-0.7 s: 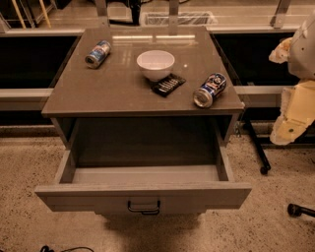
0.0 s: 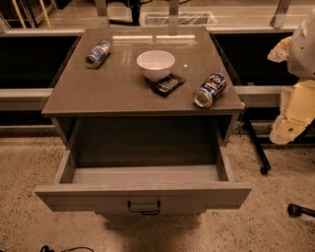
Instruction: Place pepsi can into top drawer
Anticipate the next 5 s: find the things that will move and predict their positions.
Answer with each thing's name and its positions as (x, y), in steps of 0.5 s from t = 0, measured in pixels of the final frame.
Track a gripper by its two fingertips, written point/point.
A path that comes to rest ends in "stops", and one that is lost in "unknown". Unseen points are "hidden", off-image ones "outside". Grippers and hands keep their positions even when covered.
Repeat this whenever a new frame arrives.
dark blue pepsi can: (210, 90) (210, 90) (210, 90) (210, 90) (210, 90) (210, 90) (210, 90) (213, 93) (215, 97) (217, 111) (220, 139)
robot gripper: (268, 58)/(272, 141) (256, 56)/(271, 143) (244, 54)/(270, 145) (227, 54)/(265, 140) (204, 60)/(252, 121) (190, 67)/(243, 114) (188, 79)/(232, 105) (194, 88)/(222, 108) (197, 93)/(218, 114) (199, 103)/(215, 127) (205, 126)/(212, 153)

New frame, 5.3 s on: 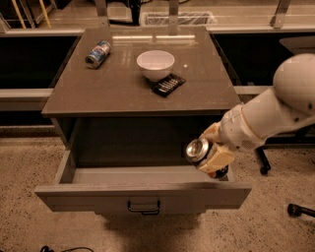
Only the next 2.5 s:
dark blue pepsi can: (207, 158) (190, 160) (179, 158) (181, 163) (177, 165) (175, 170)
robot gripper: (198, 142)/(199, 169) (182, 143)/(182, 170) (170, 144)/(172, 169) (170, 150)/(173, 174) (170, 140)/(174, 177) (172, 131)/(176, 182)

